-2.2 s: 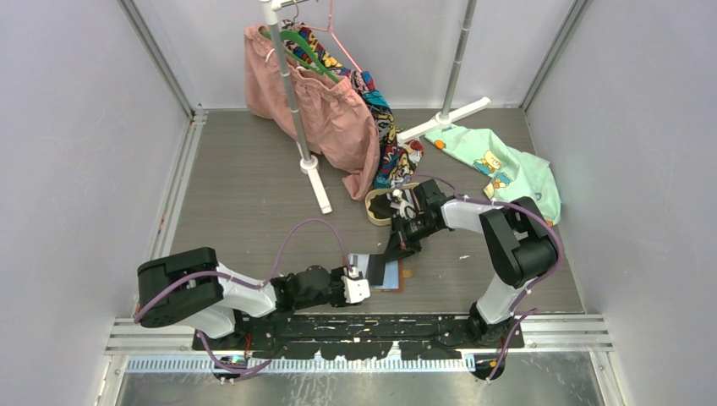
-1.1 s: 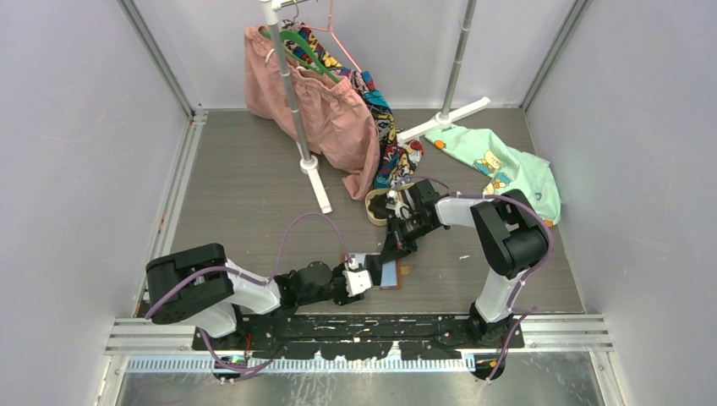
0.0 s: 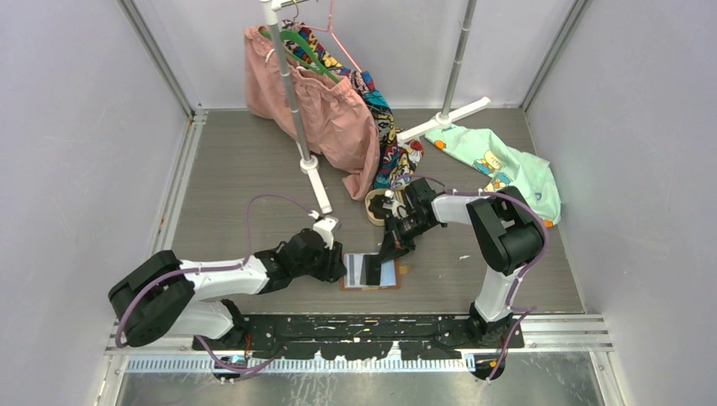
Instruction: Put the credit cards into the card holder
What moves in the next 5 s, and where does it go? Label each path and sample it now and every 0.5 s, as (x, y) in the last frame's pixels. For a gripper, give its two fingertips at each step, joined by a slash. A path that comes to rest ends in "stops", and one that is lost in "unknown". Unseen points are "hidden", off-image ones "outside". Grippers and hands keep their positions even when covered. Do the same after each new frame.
brown card holder with blue sleeves: (371, 271) (378, 270) (386, 269) (394, 266) (401, 260) (405, 259) (401, 264) (401, 267) stops
black credit card: (372, 269) (376, 270) (379, 270) (386, 268) (394, 264) (398, 264) (394, 269) stops
robot's left gripper: (336, 267)/(346, 271) (351, 267)/(359, 271) (352, 267)/(360, 271) (351, 268)/(359, 272) (351, 269)/(359, 272) (351, 269)/(358, 272) (353, 269)/(359, 272) (365, 274)/(370, 276) (374, 275)/(379, 276) stops
robot's right gripper: (378, 262)/(378, 262) (378, 262)/(378, 262) (379, 260)/(385, 260) (383, 255)/(394, 254) (388, 253)/(401, 248) (395, 253)/(409, 243) (392, 258)/(406, 243) (405, 252)/(406, 251) (401, 263)/(402, 262) stops

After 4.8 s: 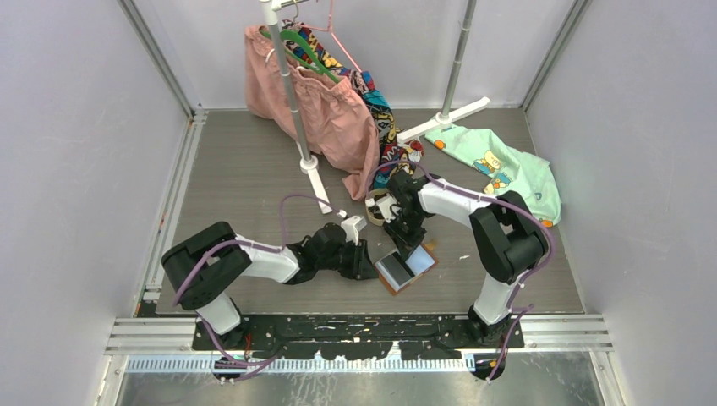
robot's left gripper: (372, 272)/(378, 274) (374, 270)/(379, 271) (356, 252)/(365, 257) (337, 231)/(357, 247) (335, 235)/(355, 249) (336, 236)/(355, 250) (338, 236)/(356, 249) (349, 234)/(363, 243) (358, 227)/(367, 229) (368, 209)/(373, 211) (370, 211)/(371, 211)
robot's right gripper: (404, 259)/(405, 258) (402, 261)/(403, 260) (407, 227)/(413, 222) (395, 189)/(406, 187) (395, 198)/(401, 199) (393, 203)/(397, 204) (393, 204)/(393, 204) (403, 193)/(403, 193) (398, 199)/(398, 199) (391, 204)/(391, 204) (389, 215)/(390, 214)

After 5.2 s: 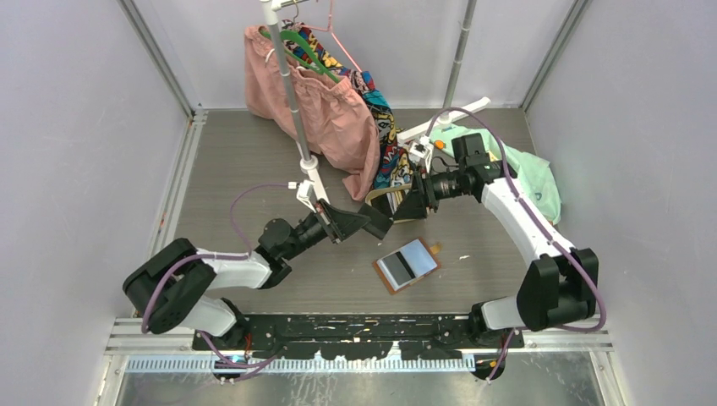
brown card holder with blue sleeves: (407, 265) (407, 265) (407, 265) (407, 265) (407, 265) (407, 265) (407, 266) (402, 269) (392, 271) stops
black credit card: (398, 269) (398, 269) (398, 269) (398, 269) (398, 269) (398, 269) (398, 270) (393, 274) (383, 276) stops
black credit card: (375, 221) (380, 247) (381, 254) (380, 256) (378, 258) (375, 261) (378, 265) (379, 266) (378, 265) (383, 272) (383, 272)
robot's left gripper: (370, 217)/(370, 218) (377, 245)/(377, 246) (380, 250)/(381, 252) (374, 254)/(375, 260) (377, 253)/(377, 254) (369, 256)/(369, 257) (371, 260)/(371, 260) (372, 261)/(373, 261) (371, 258)/(371, 258) (375, 268)/(376, 268) (374, 268)/(375, 267)
robot's right gripper: (393, 216)/(397, 209) (392, 258)/(390, 237) (385, 255)/(385, 255) (386, 256)/(386, 256) (388, 260)/(387, 253) (432, 273)/(427, 246) (439, 273)/(433, 249) (432, 274)/(428, 258) (422, 269)/(421, 252) (418, 275)/(414, 261) (421, 277)/(417, 263)

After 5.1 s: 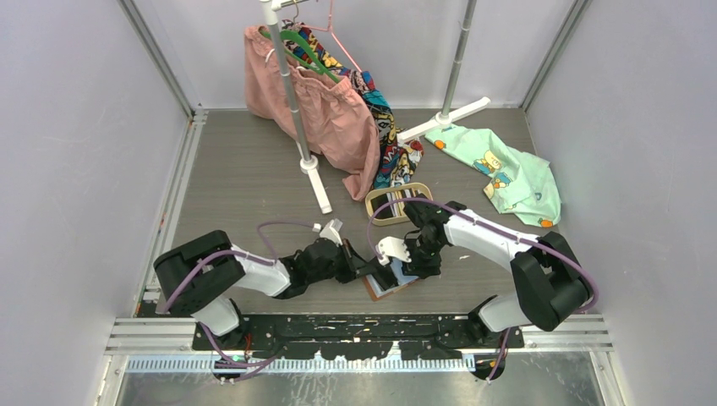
robot's left gripper: (374, 269)/(375, 269) (376, 269)/(377, 268) (379, 268)/(379, 267) (379, 268)/(380, 267) (380, 268)/(381, 267) (381, 269)/(381, 268) (382, 270)/(383, 269) (383, 269)/(384, 269) (384, 269)/(384, 269) (386, 269)/(386, 268) (389, 267)/(390, 266)

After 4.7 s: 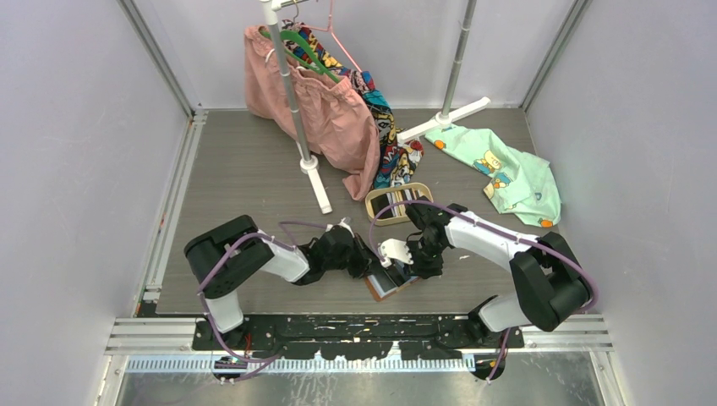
robot's left gripper: (387, 268)/(388, 267) (390, 266)/(390, 265) (390, 267)/(392, 265) (392, 268)/(393, 266) (393, 268)/(396, 265) (393, 268)/(397, 264) (393, 268)/(397, 265) (393, 268)/(397, 265) (386, 268)/(391, 265) (363, 256)/(369, 256) (339, 266)/(351, 267)
robot's right gripper: (424, 278)/(420, 266) (420, 278)/(416, 262) (390, 282)/(390, 282) (386, 278)/(386, 278) (390, 272)/(390, 272) (401, 269)/(401, 268) (394, 282)/(394, 282) (398, 275)/(398, 275) (404, 266)/(403, 258) (398, 264)/(400, 257) (400, 264)/(406, 257)

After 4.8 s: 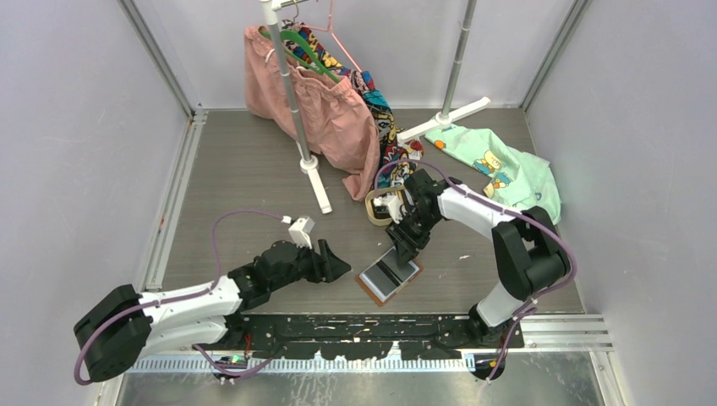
robot's left gripper: (335, 263)/(350, 265) (346, 281)/(358, 282) (357, 282)/(368, 283) (357, 272)/(368, 272) (360, 259)/(373, 259) (361, 250)/(375, 253) (373, 262)/(388, 264) (378, 266)/(394, 267) stops
robot's right gripper: (400, 264)/(405, 256) (401, 264)/(407, 257) (399, 263)/(402, 259) (397, 261)/(399, 258) (396, 259)/(399, 257) (394, 261)/(396, 259) (393, 262)/(394, 262) (392, 263)/(393, 263) (392, 263)/(392, 263) (392, 263)/(394, 263) (398, 259)/(401, 254)

